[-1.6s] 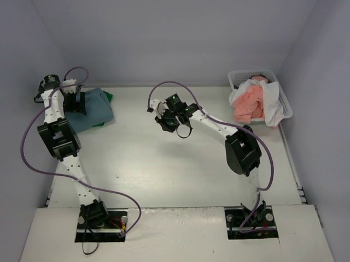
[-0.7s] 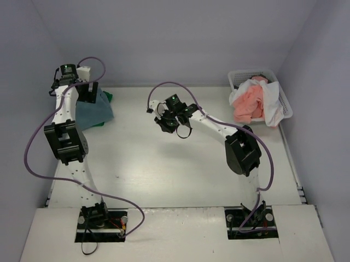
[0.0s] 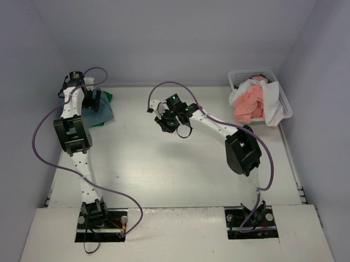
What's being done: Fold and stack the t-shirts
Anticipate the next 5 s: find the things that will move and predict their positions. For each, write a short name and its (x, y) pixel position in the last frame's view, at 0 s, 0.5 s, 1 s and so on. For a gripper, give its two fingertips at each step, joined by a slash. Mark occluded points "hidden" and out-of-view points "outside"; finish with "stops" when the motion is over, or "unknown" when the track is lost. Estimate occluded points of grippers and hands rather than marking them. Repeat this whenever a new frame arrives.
robot's left gripper: (81, 110)/(97, 111) (103, 89)/(118, 92) (144, 106)/(155, 113) (147, 111)/(158, 120) (144, 117)/(155, 126) (142, 116)/(153, 126) (141, 115)/(153, 125) (139, 114)/(151, 124) (133, 113)/(145, 121) (130, 109)/(143, 117) (124, 109)/(137, 116)
robot's right gripper: (164, 131)/(164, 130) (179, 114)/(183, 110) (252, 93)/(258, 92) (271, 98)/(277, 98) (267, 97)/(273, 97) (263, 92)/(268, 91) (266, 89)/(272, 89) (263, 90)/(268, 90) (265, 84)/(270, 85) (261, 90)/(265, 90) (265, 90)/(269, 91)

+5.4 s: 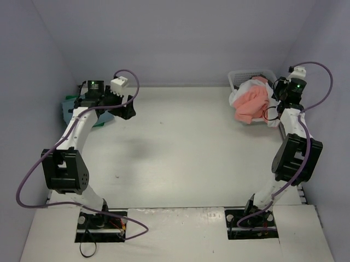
white t-shirt: (264, 100) (264, 100) (263, 100) (263, 97) (263, 89) (264, 83) (264, 79) (254, 79) (204, 102) (196, 124) (198, 130)
salmon pink t-shirt: (255, 104) (255, 104) (255, 104) (256, 105) (258, 105) (260, 106) (262, 108) (264, 109) (261, 106) stops
robot's left gripper: (121, 108)/(135, 114) (121, 108)/(135, 114) (121, 108)/(135, 115) (120, 108)/(134, 114) (120, 109)/(134, 115) (120, 110)/(134, 116) (119, 109)/(133, 115) (118, 110)/(132, 116) (120, 115)/(133, 121) (131, 107)/(143, 110) (167, 109)/(175, 112)
robot's right gripper: (277, 91)/(282, 93) (270, 95)/(274, 96) (266, 97)/(268, 97) (269, 96)/(269, 96) (285, 70)/(285, 70) (290, 50)/(290, 50) outside outside (209, 63)/(209, 63) (206, 87)/(206, 87) (206, 96)/(206, 96)

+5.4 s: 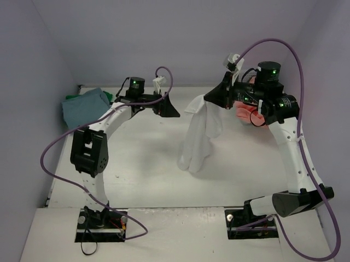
white t-shirt: (200, 134) (201, 133) (202, 133) (183, 114) (173, 111) (202, 140) (218, 161) (184, 157) (176, 158) stops
robot's left gripper: (175, 113)/(181, 117) (198, 131)/(201, 134) (192, 125)/(192, 125) (152, 88)/(152, 88) (131, 61)/(131, 61) (116, 83)/(116, 83) (129, 94)/(129, 94) (128, 97)/(128, 97) (128, 108)/(128, 108) (124, 115)/(128, 118) (120, 122)/(131, 128)
robot's right gripper: (204, 97)/(204, 97) (206, 97)/(206, 97) (208, 96)/(208, 96) (209, 93)/(209, 93) (210, 99)/(210, 99) (219, 112)/(219, 112) (205, 109)/(205, 109) (151, 130)/(153, 126) (169, 144)/(175, 132) (207, 146)/(214, 139) (208, 153)/(214, 147)

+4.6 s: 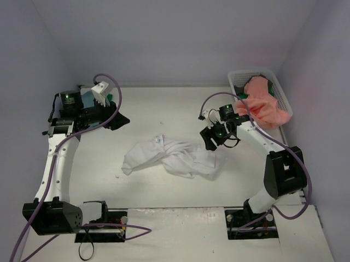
white t-shirt: (175, 158) (175, 158) (175, 158) (177, 156) (189, 145) (197, 138) stops
robot's left gripper: (123, 117)/(129, 120) (120, 125)/(130, 130) (119, 128)/(129, 133) (119, 127)/(129, 133) (120, 129)/(131, 133) (142, 142)/(149, 147) (152, 135)/(161, 145) (155, 144)/(164, 154) (154, 157)/(162, 168) (158, 150)/(166, 161) (163, 160)/(166, 164)
robot's right gripper: (207, 149)/(214, 142) (208, 154)/(214, 148) (210, 155)/(214, 151) (212, 155)/(212, 155) (213, 113)/(213, 113) (217, 105)/(217, 105) (216, 112)/(216, 112) (216, 113)/(216, 113) (215, 114)/(215, 114) stops

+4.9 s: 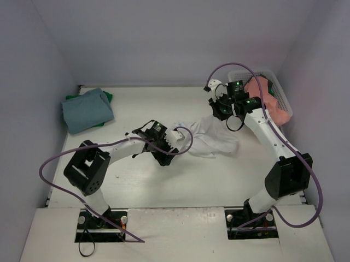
white t-shirt: (199, 138) (199, 140) (182, 125) (177, 113) (172, 115) (170, 142) (176, 160) (180, 153) (181, 149) stops
robot's left gripper: (162, 156)/(168, 164) (164, 160)/(164, 160) (140, 100)/(140, 100) (131, 92)/(131, 92) (108, 74)/(108, 74) (104, 100)/(104, 100) (126, 107)/(126, 107) (151, 113)/(151, 113) (147, 106)/(147, 106) (138, 106)/(150, 110) (128, 134)/(138, 145)
robot's right gripper: (214, 115)/(214, 115) (214, 118)/(214, 118) (222, 109)/(222, 109) (236, 93)/(236, 93) (247, 92)/(247, 92) (255, 96)/(255, 96) (233, 100)/(233, 100) (227, 107)/(227, 107) (216, 110)/(226, 104) (205, 129)/(211, 123) (214, 153)/(218, 143)

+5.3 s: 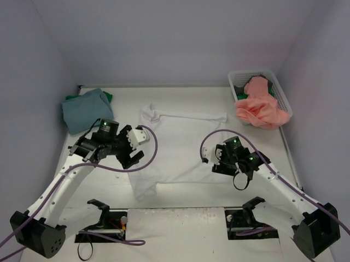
robot's left gripper: (132, 146)/(139, 161) (135, 156)/(139, 171) (135, 160)/(138, 175) (137, 172)/(138, 187) (147, 182)/(146, 198) (148, 180)/(148, 195) (146, 183)/(147, 185) (147, 180)/(147, 183) (147, 177)/(147, 179) (150, 161)/(151, 163) (150, 162)/(150, 164)
robot's right gripper: (225, 168)/(227, 156) (231, 177)/(232, 165) (222, 174)/(221, 162) (220, 179)/(218, 167) (217, 179)/(215, 167) (215, 178)/(214, 166) (217, 182)/(216, 171) (219, 182)/(217, 170) (220, 179)/(218, 167) (221, 183)/(217, 171) (220, 181)/(219, 177)

